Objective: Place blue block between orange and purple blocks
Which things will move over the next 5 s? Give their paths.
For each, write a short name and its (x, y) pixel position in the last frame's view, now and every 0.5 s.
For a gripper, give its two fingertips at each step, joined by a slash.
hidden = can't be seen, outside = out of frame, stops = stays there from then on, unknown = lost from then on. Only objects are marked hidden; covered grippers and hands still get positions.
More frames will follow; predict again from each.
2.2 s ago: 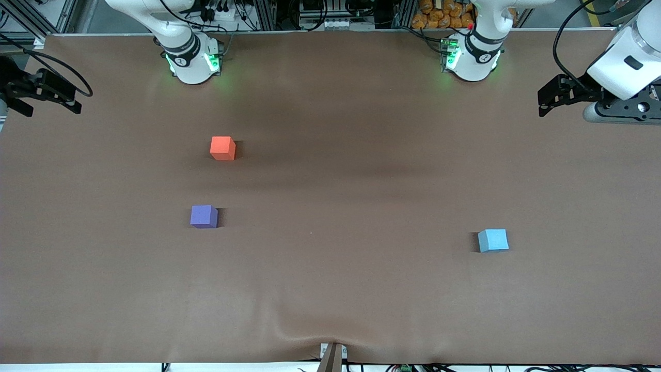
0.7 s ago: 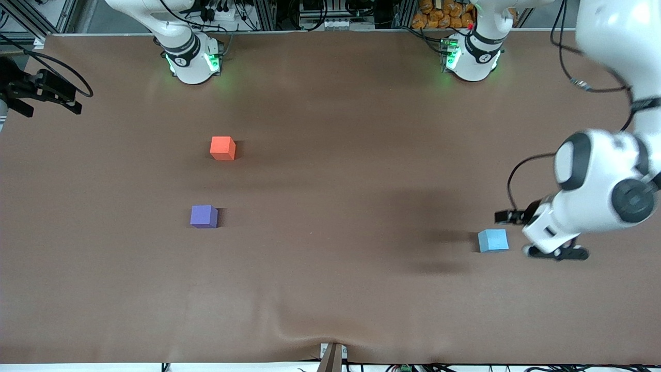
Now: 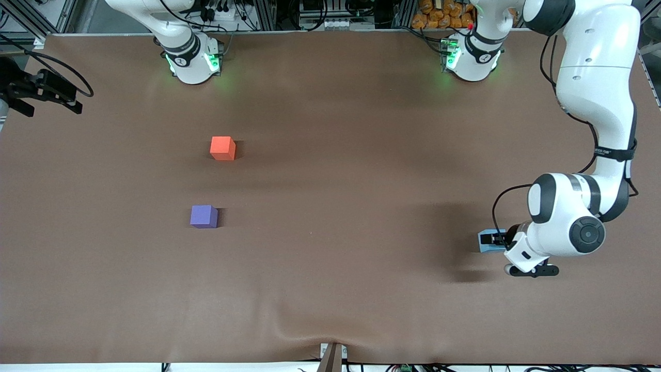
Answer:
light blue block: (494, 241) (494, 241) (494, 242) (492, 240) hidden hidden hidden (313, 164) stops
robot's left gripper: (485, 240)/(513, 239) (477, 243)/(504, 242) (483, 247)/(500, 246) (462, 237)/(479, 235) (376, 200)/(393, 198) (318, 166)/(333, 165) (304, 164)/(323, 164) (298, 161)/(327, 160) (368, 178)/(404, 173) (471, 196)/(509, 192) (517, 161)/(559, 161)
robot's right gripper: (35, 113)/(80, 110) (36, 113)/(80, 110) (36, 113)/(80, 110) (37, 114)/(81, 111) (37, 115)/(81, 112) (38, 116)/(82, 113) (38, 116)/(82, 113) (44, 121)/(87, 118) (93, 149)/(130, 144) (187, 153)/(220, 152) (267, 163)/(296, 163)

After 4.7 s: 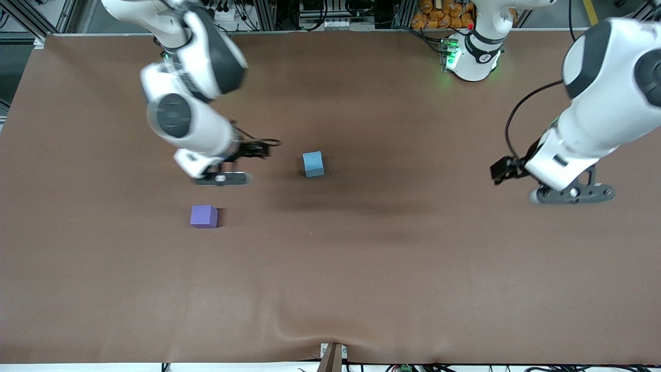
light blue block: (313, 164) (313, 164) hidden hidden hidden (218, 173) (212, 177) (211, 181) stops
robot's left gripper: (497, 181)/(537, 180) (529, 149)/(572, 151) (553, 130)/(597, 137) (539, 123)/(584, 128) (560, 112)/(606, 115) (545, 110)/(591, 113) (543, 109)/(589, 112) (545, 109)/(590, 111) (547, 108)/(593, 111) (544, 113)/(589, 116) (542, 115)/(586, 118)
robot's right gripper: (231, 156)/(263, 155) (282, 168)/(310, 167) (298, 166)/(325, 163) (304, 165)/(329, 161) (281, 170)/(297, 169) (207, 172)/(223, 173) (204, 175)/(220, 176) (203, 181)/(218, 181) (205, 184)/(220, 185) (206, 185)/(220, 186) (185, 183)/(212, 186)

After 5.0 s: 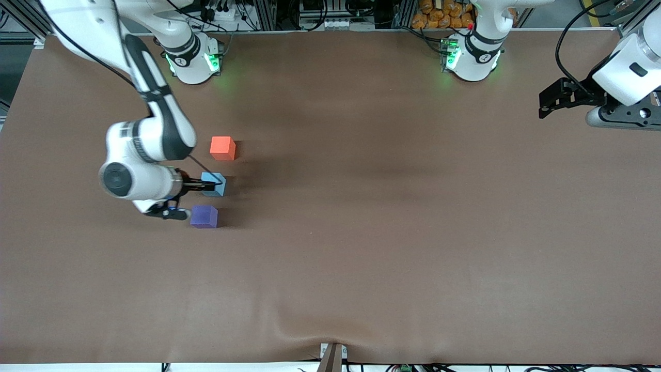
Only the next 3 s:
robot's right gripper: (184, 183)/(210, 186) (130, 184)/(163, 187) (79, 156)/(114, 160) (60, 132)/(100, 134) (50, 128)/(94, 124) (41, 123)/(87, 115) (39, 122)/(85, 115)

